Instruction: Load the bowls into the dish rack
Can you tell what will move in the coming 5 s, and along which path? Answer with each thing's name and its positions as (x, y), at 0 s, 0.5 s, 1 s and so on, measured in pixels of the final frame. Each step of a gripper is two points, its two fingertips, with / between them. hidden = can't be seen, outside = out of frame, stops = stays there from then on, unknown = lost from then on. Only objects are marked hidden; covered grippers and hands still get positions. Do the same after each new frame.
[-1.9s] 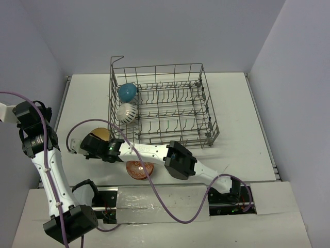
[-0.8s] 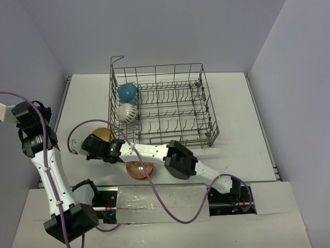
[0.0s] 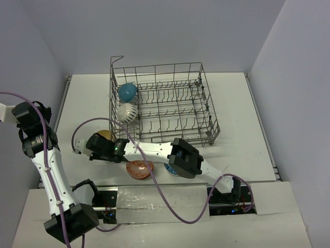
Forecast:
tan bowl: (104, 140) (103, 145) (103, 147) (102, 148) (105, 151) hidden hidden hidden hidden (106, 134) (121, 116)
robot's right gripper: (101, 152)/(102, 152) (100, 157)/(100, 157) (100, 159)/(100, 159) (96, 161)/(96, 160) (100, 166)/(100, 165) (97, 166)/(97, 165) (98, 168)/(98, 167) (95, 166)/(95, 165) (94, 160)/(94, 159) (105, 146)/(105, 146) (120, 124)/(120, 124)

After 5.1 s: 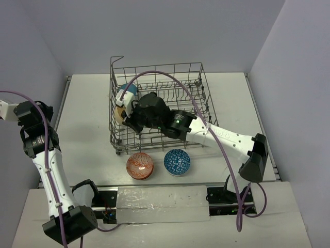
tan bowl: (123, 113) (134, 107) (135, 109) (132, 113) (130, 117) (128, 121) (126, 125) (124, 128) (124, 130) stops
robot's right gripper: (123, 121)/(123, 121) (132, 113)/(133, 113) (132, 113)/(132, 113) (128, 117)/(128, 117) (124, 116)/(125, 116) (126, 123)/(126, 123) (124, 125)/(124, 125) (122, 126)/(122, 126) (121, 128)/(122, 128) (122, 130)/(122, 130) (124, 130)/(124, 130)

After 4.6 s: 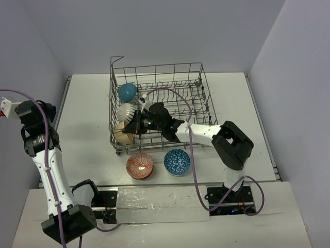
tan bowl: (124, 132) (125, 132) (129, 131) stops
robot's right gripper: (123, 130)/(123, 130) (124, 130)/(125, 130) (129, 130)/(129, 130) (131, 129)/(133, 129) (132, 127)/(135, 127) (127, 130)/(129, 129) (125, 133)/(128, 132) (127, 134)/(127, 134) (128, 134)/(128, 134) (131, 131)/(131, 131) (133, 129)/(133, 129)

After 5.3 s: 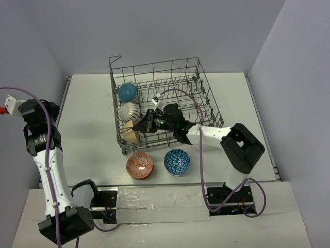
robot's right gripper: (133, 128)/(133, 128) (133, 129)/(133, 129) (134, 129)/(135, 129) (136, 128)/(138, 128) (140, 126)/(144, 126) (144, 127)/(148, 127) (136, 121)/(140, 121) (130, 128)/(134, 127) (127, 133)/(131, 132) (126, 133)/(127, 133) (127, 133)/(127, 133)

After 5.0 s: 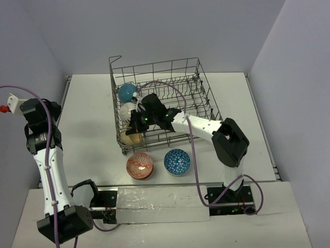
tan bowl: (131, 134) (131, 133) (131, 132) (130, 130) (128, 127) (127, 126) (128, 128) (129, 129) (130, 130) (131, 130) (132, 129)
robot's right gripper: (126, 133)/(127, 133) (130, 131)/(130, 131) (134, 128)/(134, 128) (133, 126)/(133, 126) (131, 122)/(131, 122) (129, 122)/(129, 122) (130, 124)/(130, 124) (131, 126)/(131, 126) (131, 126)/(132, 127) (134, 126)/(136, 126) (140, 122)/(142, 122)

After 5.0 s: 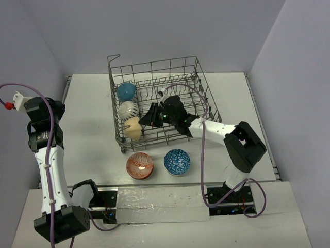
robot's left gripper: (58, 104)/(59, 102) (58, 104)/(59, 102) (61, 103)/(62, 101) (82, 99)/(84, 97) (106, 91)/(108, 90) (115, 99)/(117, 98) (112, 96)/(115, 95) (108, 98)/(112, 97) (110, 103)/(114, 102) (113, 105)/(114, 105) (112, 106)/(114, 106)
robot's right gripper: (139, 122)/(142, 122) (143, 125)/(146, 125) (143, 113)/(148, 113) (180, 82)/(188, 82) (204, 89)/(212, 90) (208, 90)/(216, 91) (205, 92)/(213, 94) (205, 92)/(214, 94) (206, 94)/(214, 95) (211, 96)/(213, 97) (211, 99)/(213, 99)

